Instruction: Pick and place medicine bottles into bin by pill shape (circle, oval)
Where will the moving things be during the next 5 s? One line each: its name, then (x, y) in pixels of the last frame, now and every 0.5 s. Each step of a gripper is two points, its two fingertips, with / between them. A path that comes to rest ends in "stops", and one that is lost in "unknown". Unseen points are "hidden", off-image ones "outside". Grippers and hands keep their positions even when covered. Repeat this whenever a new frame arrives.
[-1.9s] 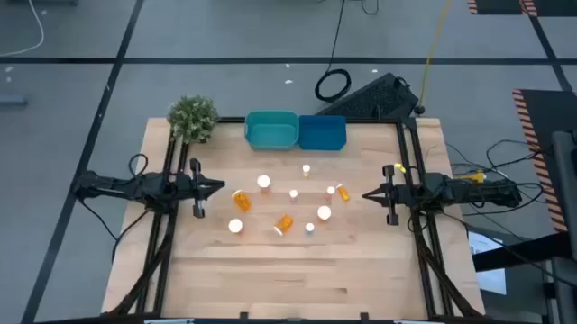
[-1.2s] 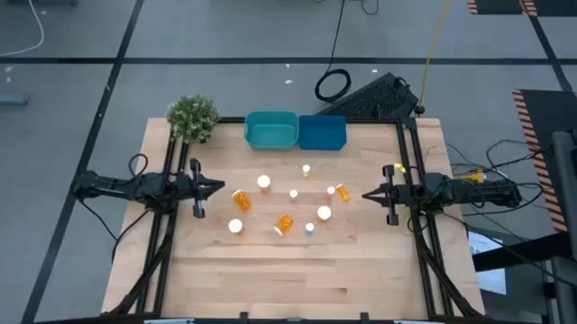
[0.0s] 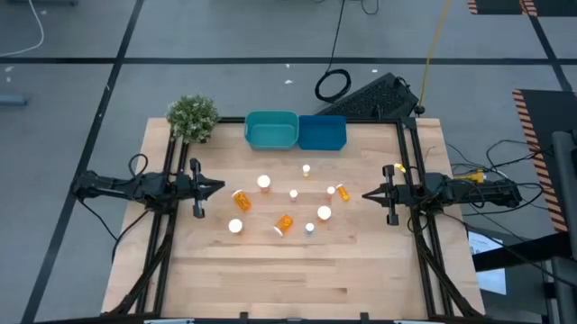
robot's left gripper: (225, 184)/(226, 186) (225, 184)/(226, 186) (225, 184)/(226, 186) (225, 184)/(226, 186) (225, 184)/(226, 186) (225, 184)/(226, 186) (225, 184)/(226, 186) (225, 184)/(226, 186) (225, 184)/(226, 186) (215, 173)/(215, 176) (219, 165)/(219, 167)
robot's right gripper: (362, 197)/(362, 197) (362, 197)/(362, 197) (362, 197)/(362, 197) (362, 197)/(362, 197) (362, 197)/(362, 197) (363, 186)/(363, 186) (375, 168)/(375, 168) (376, 150)/(376, 150) (364, 156)/(364, 156) (354, 164)/(354, 164) (349, 173)/(349, 173)

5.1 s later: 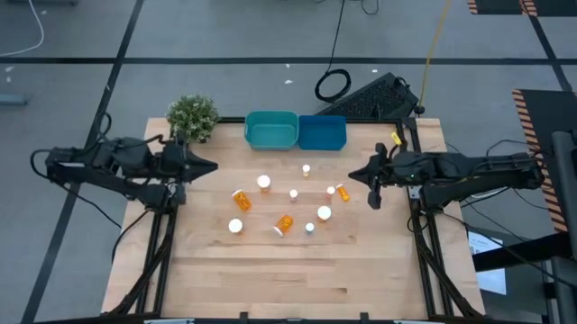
slim orange pill bottle: (343, 193) (343, 193) (343, 193) (343, 193) hidden hidden hidden hidden hidden hidden (340, 171)
robot's left gripper: (222, 166)/(222, 169) (244, 181)/(244, 183) (252, 181)/(252, 183) stops
robot's right gripper: (349, 175)/(349, 175) (349, 179)/(349, 179) (343, 187)/(346, 181) (345, 194)/(350, 183) (343, 193)/(349, 181) (338, 194)/(343, 183) (338, 192)/(344, 182) (338, 192)/(344, 184) (341, 191)/(345, 186) (341, 189)/(344, 185) (338, 178)/(341, 174)

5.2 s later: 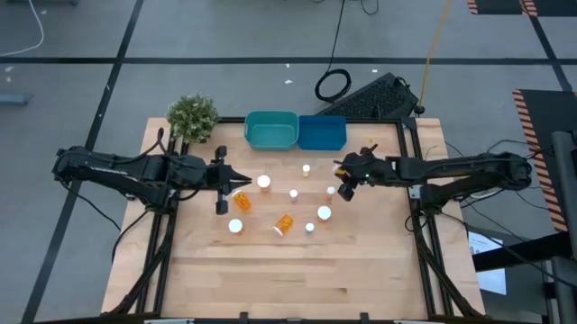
slim orange pill bottle: (340, 171) (334, 162) (331, 157) (330, 156) (327, 156) (323, 160) (319, 166) (313, 169) (309, 169) stops
robot's left gripper: (252, 180)/(253, 182) (253, 180)/(253, 182) (253, 179)/(253, 182) (255, 178)/(255, 180) (271, 174)/(271, 177) (292, 167)/(293, 177) (307, 163)/(310, 179) (311, 165)/(314, 181) (312, 169)/(313, 177) stops
robot's right gripper: (335, 173)/(337, 169) (325, 165)/(327, 159) (325, 159)/(326, 154) (326, 157)/(327, 151) (322, 159)/(323, 153) (319, 160)/(319, 154) (318, 166)/(317, 159) (309, 171)/(308, 164) (306, 171)/(305, 165) (305, 172)/(305, 165) (309, 177)/(310, 160)

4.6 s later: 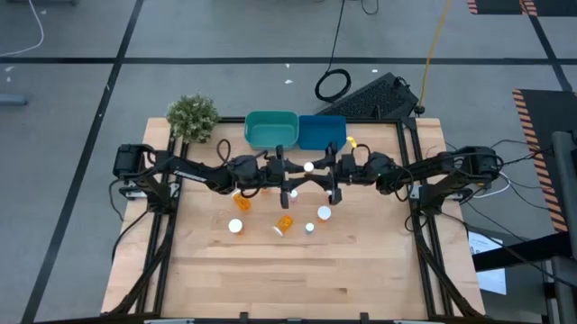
slim orange pill bottle: (308, 171) (308, 168) (308, 168) (308, 168) (308, 167) (309, 166) (310, 161) (315, 141) (319, 121) (324, 117) (329, 123)
robot's left gripper: (312, 171)/(313, 178) (311, 167)/(312, 174) (310, 166)/(311, 173) (309, 167)/(311, 174) (309, 166)/(310, 173) (309, 166)/(310, 173) (301, 162)/(304, 179) (286, 159)/(289, 174) stops
robot's right gripper: (305, 174)/(304, 165) (315, 174)/(317, 156) (316, 168)/(318, 150) (304, 172)/(305, 157) (304, 168)/(305, 160) (304, 168)/(305, 160) (305, 162)/(306, 154) (313, 137)/(315, 130) (320, 111)/(323, 106) (319, 111)/(322, 106) (325, 120)/(329, 115)

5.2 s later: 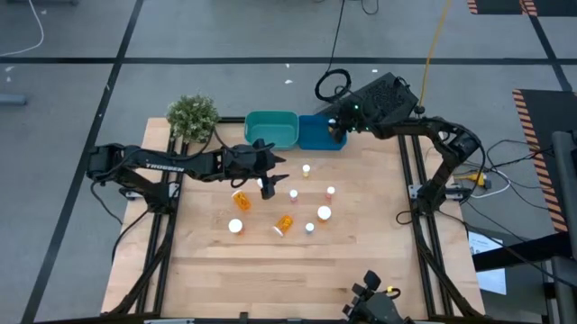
robot's left gripper: (286, 161)/(289, 175) (286, 161)/(290, 175) (286, 161)/(290, 175) (286, 161)/(290, 175) (286, 161)/(290, 175) (286, 161)/(290, 175) (283, 164)/(286, 178) (283, 174)/(285, 189) (289, 184)/(291, 202) (293, 185)/(295, 201) (294, 184)/(296, 199)
robot's right gripper: (328, 122)/(331, 118) (331, 123)/(334, 119) (331, 124)/(335, 120) (331, 125)/(335, 120) (329, 123)/(336, 115) (330, 137)/(335, 128) (325, 167)/(329, 156) (324, 179)/(328, 168) stops

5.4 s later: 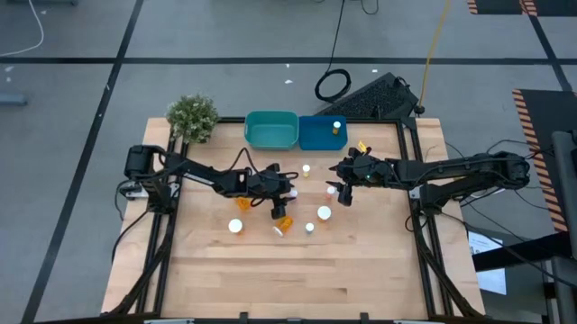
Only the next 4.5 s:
small pink pill bottle: (294, 196) (293, 196) (293, 195) (292, 188) (290, 181) (290, 181) (291, 181) (293, 180) (297, 177) (303, 174)
robot's left gripper: (295, 188)/(296, 199) (296, 188)/(298, 198) (296, 191)/(297, 198) (297, 184)/(297, 192) (294, 173)/(295, 182) (296, 177)/(296, 185) (296, 176)/(297, 185) (297, 174)/(298, 187) (286, 166)/(289, 184) (295, 171)/(298, 188)
robot's right gripper: (325, 181)/(328, 169) (325, 181)/(328, 169) (325, 181)/(328, 169) (319, 178)/(322, 166) (303, 186)/(306, 174) (291, 189)/(293, 177) (291, 184)/(293, 177) (291, 183)/(292, 176) (294, 181)/(295, 174) (299, 176)/(301, 169)

